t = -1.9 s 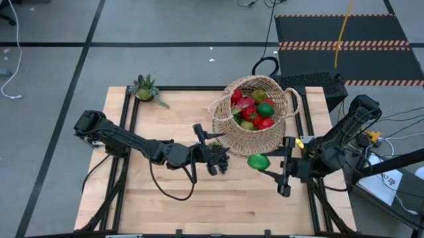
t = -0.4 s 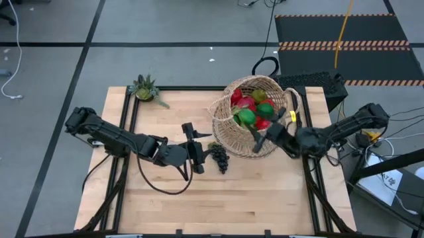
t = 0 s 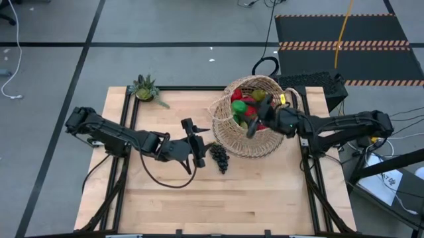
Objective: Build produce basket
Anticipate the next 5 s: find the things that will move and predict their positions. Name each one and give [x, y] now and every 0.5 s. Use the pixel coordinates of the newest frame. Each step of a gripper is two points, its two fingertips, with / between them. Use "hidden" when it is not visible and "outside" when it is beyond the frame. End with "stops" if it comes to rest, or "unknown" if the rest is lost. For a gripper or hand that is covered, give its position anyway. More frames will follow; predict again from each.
green lime: [238, 107] [246, 102] hidden hidden hidden hidden [269, 95] stops
robot's left gripper: [211, 130]/[214, 142] [211, 126]/[214, 139] [211, 127]/[214, 139] [211, 127]/[215, 139] [211, 127]/[215, 139] [210, 127]/[214, 140] [206, 132]/[209, 144] [207, 139]/[209, 151] [207, 143]/[210, 154] [208, 140]/[208, 150] [213, 141]/[212, 152]
robot's right gripper: [236, 112]/[241, 102] [243, 107]/[247, 97] [248, 100]/[252, 90] [251, 101]/[254, 93] [252, 100]/[256, 89] [252, 102]/[257, 91] [257, 121]/[260, 109] [258, 151]/[257, 138] [255, 157]/[253, 143] [255, 157]/[253, 144] [252, 152]/[251, 139]

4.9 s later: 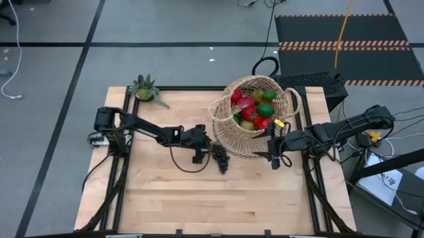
bunch of dark grapes: [219, 157] [221, 157] [221, 157] [221, 157] [219, 149] [223, 149] [228, 144] [230, 136] [230, 129] [227, 127] [225, 130]
robot's left gripper: [211, 141]/[210, 152] [215, 142]/[214, 153] [214, 145]/[214, 149] [215, 144]/[215, 144] [217, 140]/[217, 140] [223, 139]/[223, 139] [228, 133]/[228, 133] [233, 126]/[233, 127] [225, 115]/[225, 115] [224, 119]/[224, 119] [224, 120]/[224, 120]
robot's right gripper: [253, 152]/[251, 139] [253, 152]/[251, 139] [253, 154]/[251, 141] [252, 144]/[253, 132] [249, 143]/[251, 131] stops

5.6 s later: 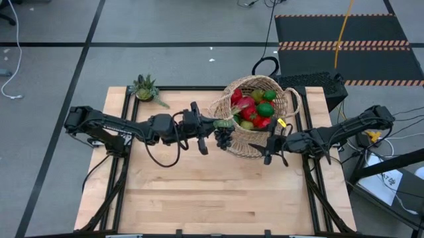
bunch of dark grapes: [223, 134] [224, 134] [224, 135] [224, 137] [223, 144] [223, 147] stops
robot's left gripper: [224, 121]/[224, 121] [225, 122]/[225, 122] [225, 122]/[225, 123] [226, 128]/[226, 128] [226, 135]/[226, 135] stops
robot's right gripper: [248, 143]/[250, 130] [249, 151]/[250, 137] [250, 155]/[251, 141] [250, 155]/[251, 141] [251, 163]/[250, 148] [242, 161]/[240, 147] [241, 159]/[237, 145] [241, 155]/[237, 142] stops

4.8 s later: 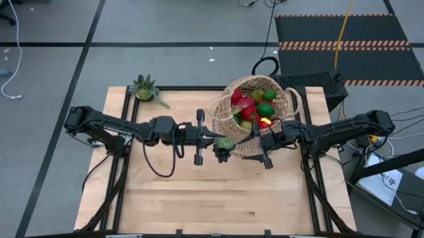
bunch of dark grapes: [223, 149] [223, 149] [223, 149] [223, 142] [233, 126] [256, 100] [263, 83] [266, 84] [265, 93] [264, 99] [264, 106]
robot's left gripper: [226, 138]/[226, 138] [226, 138]/[226, 138] [226, 138]/[226, 138] [226, 136]/[226, 136] [232, 113]/[232, 113] [256, 88]/[256, 88] [265, 56]/[265, 56] [266, 73]/[266, 73] [265, 80]/[265, 80] [262, 84]/[262, 85] [266, 98]/[266, 98]
robot's right gripper: [241, 157]/[237, 144] [242, 155]/[238, 141] [242, 155]/[238, 141] [243, 148]/[240, 135] [263, 138]/[261, 124] [266, 134]/[265, 120] [266, 134]/[265, 120] [264, 126]/[266, 113] [268, 121]/[271, 109] stops

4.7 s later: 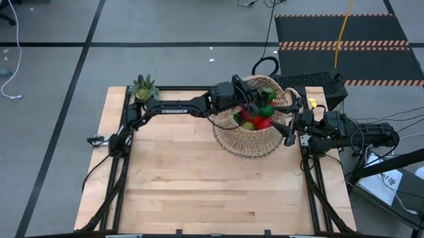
robot's left gripper: [262, 88]/[262, 88] [266, 99]/[266, 99] [261, 92]/[263, 96] [251, 76]/[257, 85] [260, 104]/[261, 107] [229, 104]/[229, 104] [197, 102]/[198, 102] [192, 102]/[192, 103] [194, 106]/[194, 107] [196, 110]/[196, 111] [197, 111]/[198, 111]
robot's right gripper: [269, 121]/[272, 108] [269, 121]/[272, 109] [268, 122]/[271, 109] [268, 123]/[271, 110] [268, 112]/[275, 101] [257, 100]/[261, 93] [260, 108]/[261, 104] [255, 94]/[256, 93] [256, 95]/[256, 94] [255, 122]/[255, 122] [257, 145]/[257, 145]

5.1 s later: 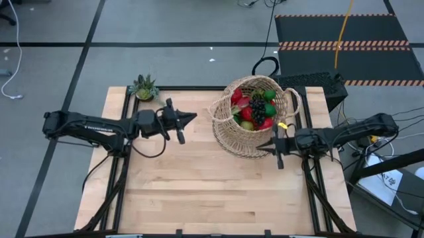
robot's left gripper: [197, 114]/[198, 115] [194, 125]/[194, 126] [190, 134]/[190, 135] [183, 134]/[183, 135] [178, 137]/[178, 137] [173, 136]/[173, 137] [170, 135]/[170, 136] [169, 136]/[169, 137] stops
robot's right gripper: [256, 148]/[256, 147] [258, 153]/[257, 152] [257, 153]/[257, 153] [258, 153]/[258, 152] [258, 152]/[258, 152] [259, 151]/[259, 151] [259, 151]/[259, 151] [259, 151]/[259, 151] [259, 150]/[259, 149] [262, 149]/[262, 149] [268, 148]/[268, 147]

